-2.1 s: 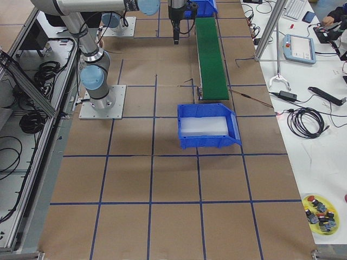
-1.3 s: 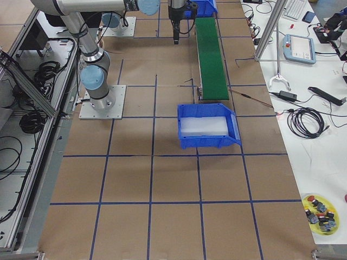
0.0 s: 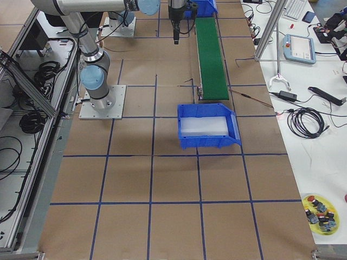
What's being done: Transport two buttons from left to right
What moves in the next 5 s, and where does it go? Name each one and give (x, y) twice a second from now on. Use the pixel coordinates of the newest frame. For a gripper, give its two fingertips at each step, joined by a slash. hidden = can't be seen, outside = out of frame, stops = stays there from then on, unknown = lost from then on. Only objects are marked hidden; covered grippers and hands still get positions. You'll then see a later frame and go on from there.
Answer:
robot's left gripper: outside outside outside outside/(190, 0) (188, 1)/(188, 6) (187, 3)/(187, 9) (187, 4)/(188, 9) (188, 3)/(189, 6) outside outside outside

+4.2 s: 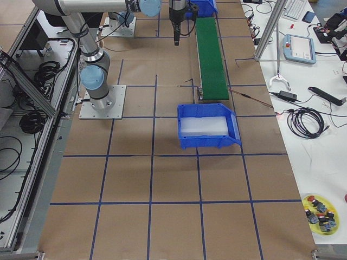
yellow-capped push button: hidden hidden hidden (208, 13) (207, 16) (206, 21) (206, 25) (206, 27) (206, 29) (207, 30) (207, 33)
robot's left gripper: outside outside outside (205, 10)/(206, 13) (205, 18)/(206, 21) (204, 24)/(205, 27) (205, 23)/(206, 27) (206, 15)/(208, 22) outside/(207, 5) outside outside

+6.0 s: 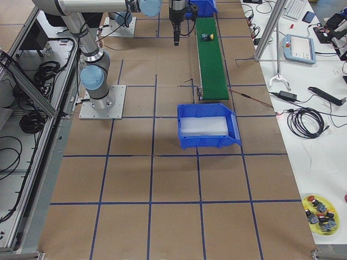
yellow-capped push button: (208, 37) (208, 39) (208, 41) (209, 43) (209, 45) (209, 47) (210, 50) (210, 52) (210, 54) (210, 56) (211, 58)
robot's left gripper: outside outside outside/(201, 2) (200, 1)/(200, 6) (200, 2)/(201, 8) (200, 5)/(201, 7) outside/(200, 2) outside outside outside outside
robot's right gripper: (177, 34)/(177, 45) (177, 34)/(176, 45) (178, 40)/(178, 51) (184, 43)/(184, 55) (191, 47)/(191, 58) (192, 48)/(192, 59) (193, 49)/(193, 60) (195, 49)/(196, 60) (199, 50)/(199, 62) (206, 54)/(207, 65) (210, 56)/(210, 67)

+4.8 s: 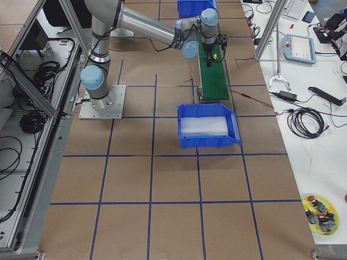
yellow-capped push button: (210, 57) (211, 59) (211, 62) (212, 64) (212, 66) (213, 67) (214, 69) (215, 81) (217, 97) (218, 112) (208, 118)
red-capped push button: hidden hidden (204, 8) (205, 13) (206, 19) (206, 21) (206, 23) (206, 25) (206, 27) (207, 29) (207, 31)
robot's left gripper: outside outside/(203, 0) (204, 6)/(204, 9) (205, 16)/(205, 19) (206, 19)/(206, 22) (206, 20)/(206, 23) (207, 17)/(207, 22) (206, 7)/(206, 14) outside outside outside
robot's right gripper: (208, 55)/(209, 67) (212, 56)/(212, 67) (213, 56)/(213, 67) (211, 57)/(211, 68) (210, 60)/(210, 70) (211, 65)/(211, 74) (212, 69)/(212, 73) (217, 68)/(218, 73) (222, 85)/(224, 91) (216, 111)/(218, 118) (205, 118)/(207, 125)

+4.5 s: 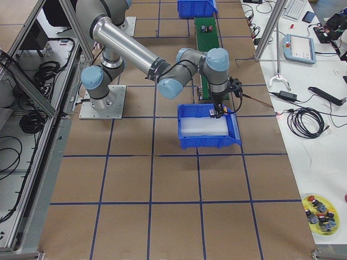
yellow-capped push button: (218, 112) (209, 118) (202, 123) (198, 126) (196, 128) stops
red-capped push button: (207, 29) (207, 31) (207, 32) (207, 35) (208, 36) hidden hidden hidden hidden hidden (210, 50)
robot's right gripper: (216, 111)/(218, 118) (205, 118)/(207, 125) (199, 121)/(201, 128) (194, 124)/(196, 131) (195, 125)/(196, 132) (196, 122)/(199, 133) (208, 110)/(211, 123) (210, 85)/(212, 99) (207, 62)/(210, 75) (204, 57)/(207, 69) (203, 53)/(207, 63)

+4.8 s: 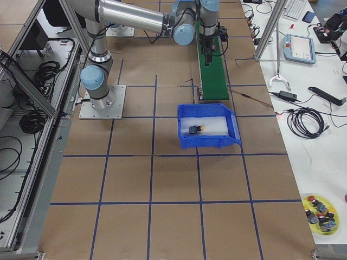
red-capped push button: (210, 49) (210, 51) (210, 53) (211, 55) (211, 57) (211, 59) (212, 62) (212, 64) (212, 66) (214, 69) (217, 74)
robot's right gripper: (203, 55)/(207, 66) (203, 52)/(207, 62) (203, 52)/(207, 62) (205, 52)/(209, 63) (210, 54)/(214, 64) (211, 55)/(213, 65) (213, 56)/(214, 66) (212, 57)/(212, 67) (210, 63)/(210, 70) (212, 67)/(212, 71) (217, 67)/(218, 72)

